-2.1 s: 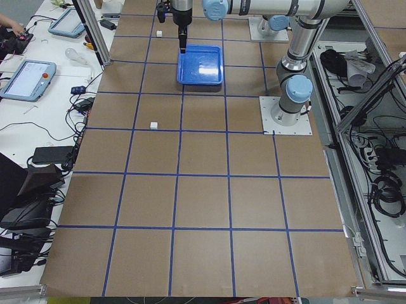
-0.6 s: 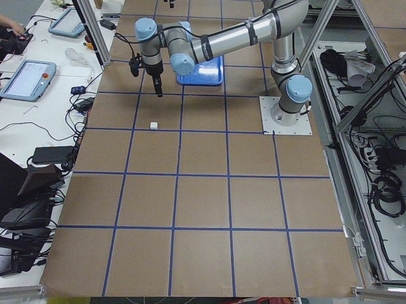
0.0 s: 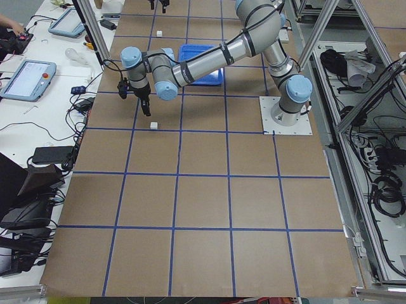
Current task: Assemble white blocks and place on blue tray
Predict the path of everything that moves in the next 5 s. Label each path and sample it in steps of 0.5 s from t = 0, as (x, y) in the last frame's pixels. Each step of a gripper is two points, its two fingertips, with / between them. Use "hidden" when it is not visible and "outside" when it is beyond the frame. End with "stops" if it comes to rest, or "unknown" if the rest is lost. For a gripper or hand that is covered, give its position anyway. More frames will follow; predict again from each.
white block: (154, 125) (154, 125) (154, 125) (156, 121) (161, 113) (174, 89) (188, 72) (196, 70) (200, 68) stops
white block: (159, 34) (159, 34) (159, 34) (159, 34) (159, 34) (161, 25) (168, 17) hidden hidden hidden hidden
left gripper: (148, 116)/(148, 110) (150, 122)/(150, 115) (152, 128)/(152, 121) (155, 127)/(156, 120) (160, 117)/(161, 112) (174, 93)/(174, 89) (188, 75)/(188, 71) (195, 74)/(195, 69) (198, 71)/(200, 67) stops
right gripper: (152, 9)/(164, 13) (152, 17)/(164, 20) (152, 26)/(165, 27) (153, 30)/(164, 31) (156, 32)/(163, 32) (157, 24)/(164, 24) (164, 16)/(172, 16) (179, 17)/(187, 17) (192, 21)/(200, 21) (193, 36)/(201, 36) (193, 48)/(200, 48)

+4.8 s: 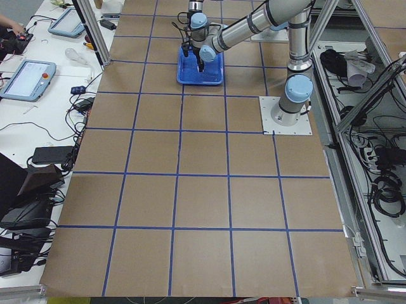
left gripper: (201, 72)/(201, 67) (199, 72)/(200, 67) (199, 76)/(199, 69) (199, 79)/(199, 72) (200, 78)/(201, 72) stops
right gripper: (192, 46)/(200, 46) (193, 50)/(201, 50) (193, 54)/(201, 54) (193, 58)/(201, 58) (194, 60)/(202, 60) (196, 63)/(203, 63) (197, 65)/(204, 65) (196, 64)/(204, 64) (191, 58)/(200, 59) (186, 51)/(197, 53) (181, 43)/(193, 45)

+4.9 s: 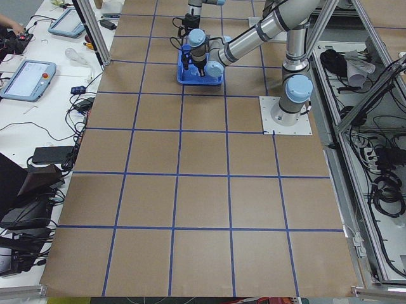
left gripper: (202, 77)/(202, 72) (203, 77)/(202, 72) (203, 76)/(202, 71) (202, 75)/(202, 70) (202, 75)/(202, 69) (201, 74)/(201, 68) (195, 68)/(196, 64) (190, 63)/(192, 60) (184, 59)/(187, 56) (189, 54)/(191, 50) (195, 49)/(195, 45)
right gripper: (181, 46)/(193, 48) (178, 27)/(193, 31) outside outside outside outside outside outside outside outside outside

